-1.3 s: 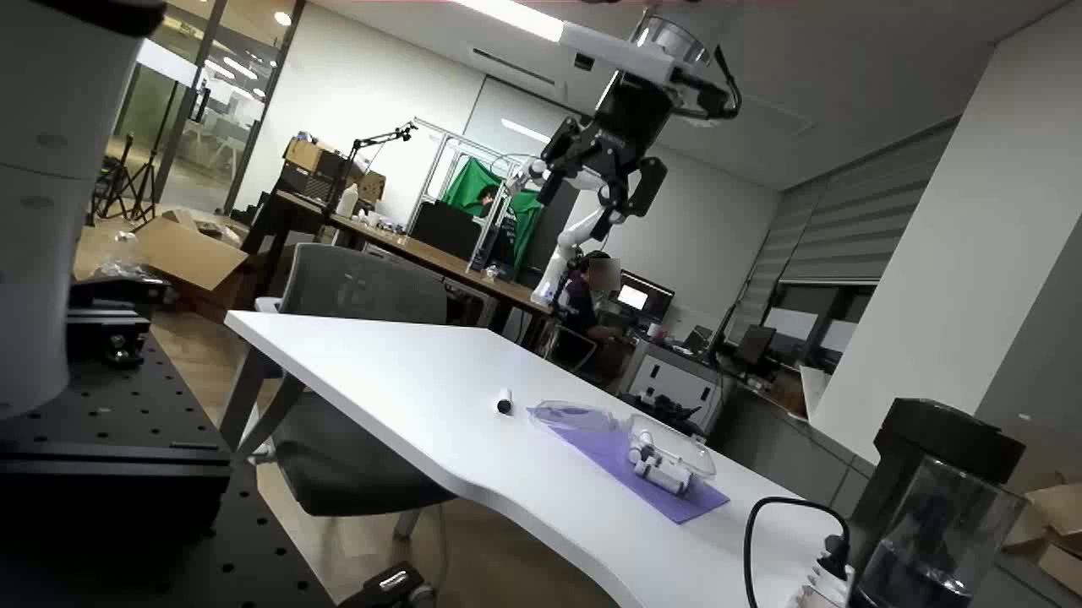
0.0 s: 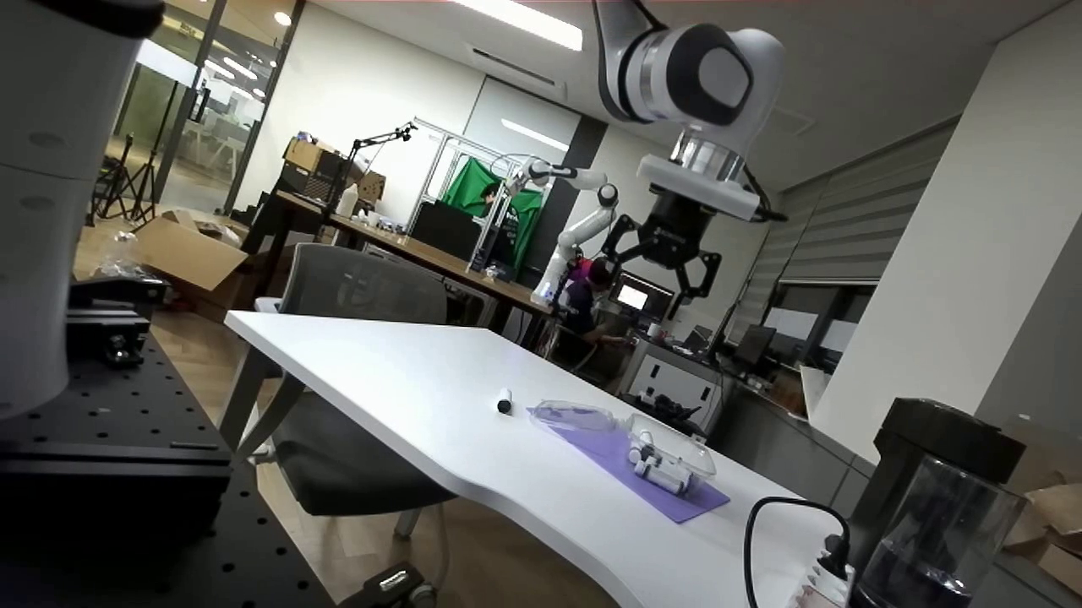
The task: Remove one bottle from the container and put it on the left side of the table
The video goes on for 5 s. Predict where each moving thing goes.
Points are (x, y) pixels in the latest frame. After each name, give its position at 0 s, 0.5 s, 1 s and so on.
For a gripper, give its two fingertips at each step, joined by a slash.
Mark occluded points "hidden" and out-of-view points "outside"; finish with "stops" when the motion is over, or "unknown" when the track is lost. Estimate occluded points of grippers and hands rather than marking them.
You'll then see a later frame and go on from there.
small white bottle with black cap: (647, 446) (647, 446) (647, 446) (647, 446) (647, 446) (647, 446) (647, 446) (647, 446) (649, 446) (653, 439) (655, 419)
gripper: (668, 316)/(611, 291) (692, 367)/(638, 347) (693, 362)/(638, 342) (701, 368)/(645, 348) (752, 389)/(694, 375) (731, 428)/(680, 415) (708, 439)/(661, 425) (695, 447)/(649, 433) (675, 450)/(645, 441) (661, 442)/(649, 438) (666, 416)/(655, 413)

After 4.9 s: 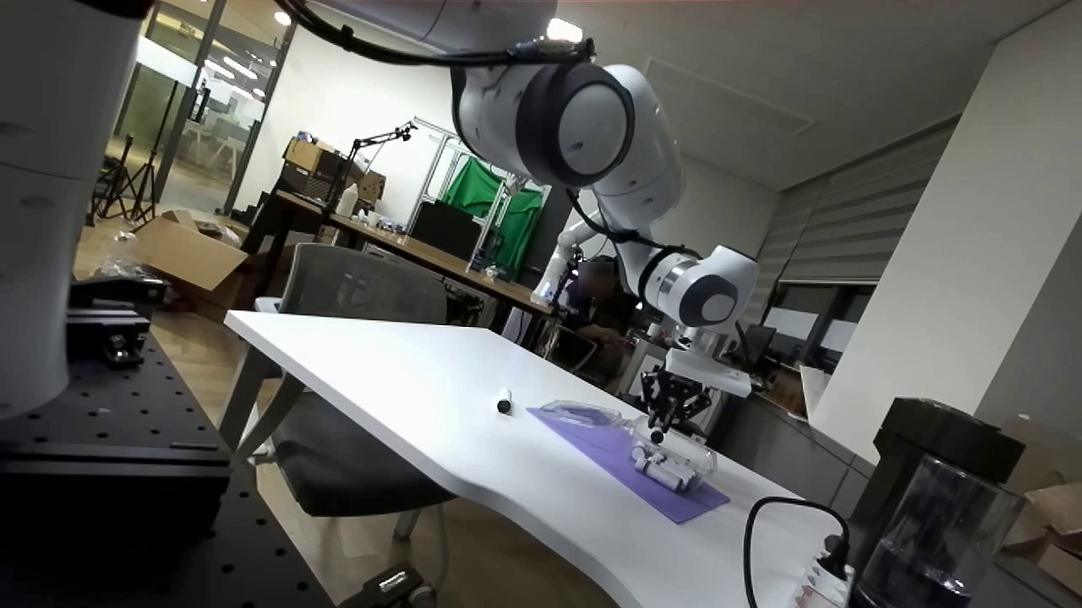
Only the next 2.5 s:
small white bottle with black cap: (656, 434) (653, 379) (602, 351) (544, 341) (499, 351) (492, 375)
gripper: (664, 429)/(653, 425) (661, 375)/(650, 372) (610, 353)/(601, 350) (552, 339)/(545, 335) (504, 354)/(500, 348) (497, 382)/(494, 375)

